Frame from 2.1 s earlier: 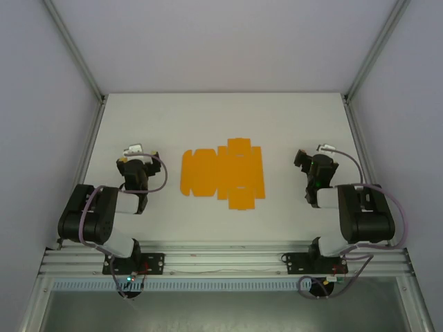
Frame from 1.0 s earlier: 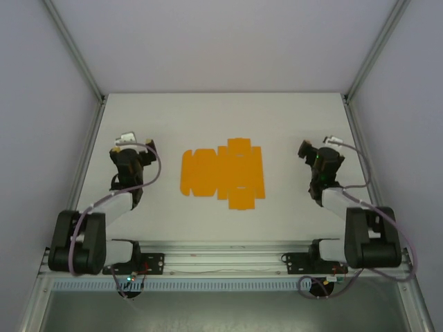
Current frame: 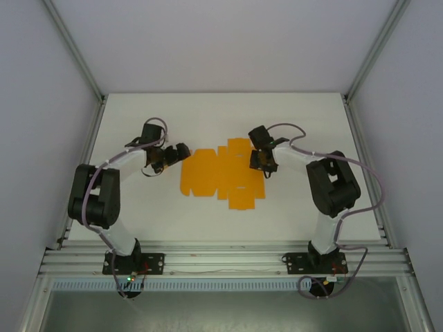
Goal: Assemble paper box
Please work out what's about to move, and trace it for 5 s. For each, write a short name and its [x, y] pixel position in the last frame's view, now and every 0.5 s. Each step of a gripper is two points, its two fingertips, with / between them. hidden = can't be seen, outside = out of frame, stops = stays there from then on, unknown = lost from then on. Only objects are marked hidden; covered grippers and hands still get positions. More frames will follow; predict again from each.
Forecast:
orange paper box blank: [224, 174] [224, 174] [227, 173] [229, 168] [230, 164] [234, 158] [238, 150] [235, 117] [234, 114] [233, 112] [232, 111]
robot's left gripper: [171, 163]/[189, 154] [183, 169]/[201, 161] [188, 169]/[203, 162] [206, 157]/[215, 152] [206, 159]/[211, 158] [212, 157]/[213, 157] [217, 146]/[218, 146] [211, 131]/[212, 132] [208, 131]/[208, 132] [203, 129]/[204, 129] [203, 128]/[204, 128]
robot's right gripper: [250, 165]/[259, 165] [253, 166]/[258, 167] [254, 166]/[259, 166] [255, 164]/[260, 164] [255, 164]/[260, 164] [254, 163]/[260, 163] [261, 152]/[272, 154] [271, 141]/[281, 140] [269, 130]/[277, 126] [273, 125]/[275, 124] [271, 127]/[272, 126]

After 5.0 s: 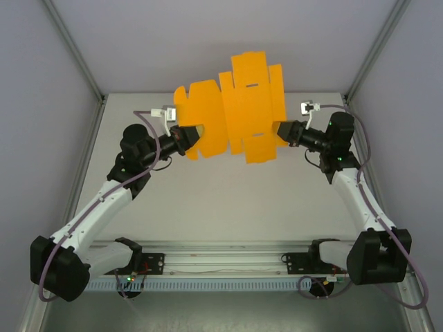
orange paper box blank: [232, 111] [233, 118] [235, 127] [240, 153] [232, 179] [232, 186] [231, 185] [231, 184] [230, 182] [229, 178] [227, 174]
robot's left gripper: [203, 128]/[204, 128] [203, 132]/[204, 132] [204, 136]/[205, 136] [173, 151]/[194, 146] [177, 147]/[198, 143] [200, 130]/[215, 127] [210, 143]/[219, 140] [218, 148]/[225, 145] [224, 149]/[227, 147] [204, 150]/[215, 145] [173, 158]/[191, 152]
robot's right gripper: [271, 127]/[272, 126] [273, 122]/[274, 121] [273, 126]/[273, 126] [264, 146]/[264, 146] [240, 151]/[240, 151] [233, 153]/[233, 153] [233, 150]/[233, 150] [232, 147]/[232, 147] [233, 149]/[233, 149] [233, 149]/[233, 149] [243, 142]/[243, 142]

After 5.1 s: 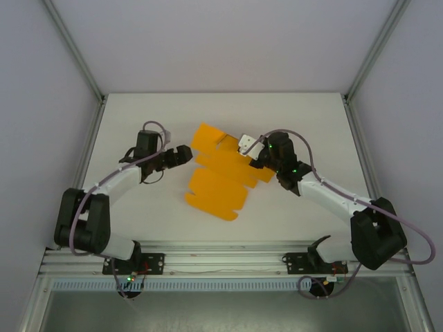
robot's left gripper: [176, 158]/[192, 153] [192, 159]/[202, 158] [198, 160]/[206, 160] [201, 169]/[207, 169] [213, 162]/[216, 162] [215, 162]/[215, 162] [215, 163]/[215, 163] [207, 171]/[214, 166] [178, 156]/[197, 150] [185, 137]/[200, 139] [191, 150]/[209, 157]
robot's right gripper: [242, 143]/[242, 143] [243, 143]/[243, 143] [240, 144]/[240, 144] [240, 144]/[240, 144] [240, 143]/[240, 143] [241, 143]/[241, 143] [229, 162]/[229, 162] [227, 162]/[227, 162] [230, 158]/[230, 158] [228, 155]/[228, 155] [230, 154]/[230, 154]

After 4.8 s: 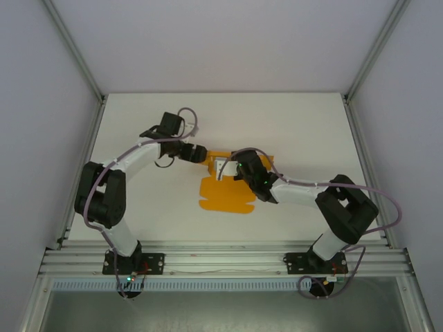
robot's left gripper: [189, 149]/[206, 155] [189, 147]/[210, 156] [184, 137]/[199, 151] [199, 149]/[203, 156] [202, 151]/[203, 152] [213, 155]/[214, 155] [214, 159]/[218, 161] [194, 151]/[216, 160] [171, 145]/[191, 143] [202, 159]/[214, 162] [200, 172]/[211, 176]

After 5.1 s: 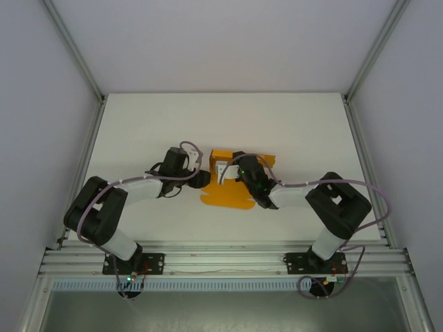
orange paper box blank: [235, 178] [235, 180] [235, 177] [237, 179] [238, 180] [241, 179] [242, 177] stops
robot's left gripper: [201, 172]/[211, 176] [206, 166]/[216, 171] [212, 164]/[220, 169] [201, 161]/[209, 165] [206, 165]/[214, 170] [213, 162]/[222, 170] [220, 158]/[229, 167] [227, 157]/[231, 161] [233, 154]/[233, 154] [232, 154]/[232, 154] [230, 156]/[230, 157]
robot's right gripper: [229, 154]/[229, 154] [229, 156]/[229, 156] [230, 153]/[230, 153] [232, 154]/[232, 154] [232, 155]/[232, 155] [234, 155]/[234, 155] [237, 152]/[237, 152] [240, 152]/[240, 152] [245, 150]/[245, 150] [243, 154]/[243, 149] [250, 152]/[251, 148]

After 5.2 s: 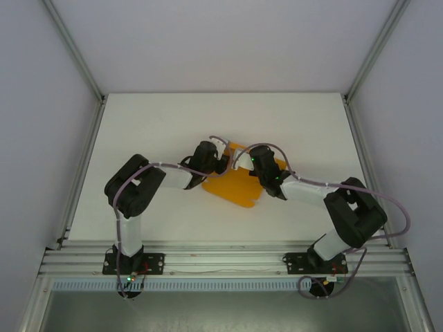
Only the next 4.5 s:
orange paper box blank: [243, 174] [243, 172] [244, 171] [244, 171] [241, 173] [239, 174] [239, 174] [238, 171] [231, 167] [229, 166]
robot's left gripper: [230, 156]/[230, 157] [229, 152]/[233, 154] [232, 152]/[235, 154] [232, 152]/[233, 152] [227, 154]/[230, 155] [219, 150]/[229, 153] [228, 150]/[230, 151] [224, 149]/[225, 150] [214, 145]/[215, 146] [214, 146]/[215, 146]
robot's right gripper: [251, 152]/[251, 152] [252, 151]/[252, 151] [252, 151]/[252, 151] [253, 150]/[253, 150] [249, 151]/[249, 151] [247, 152]/[247, 152] [248, 152]/[248, 152] [248, 157]/[250, 146] [265, 143]/[288, 126] [253, 143]/[274, 127]

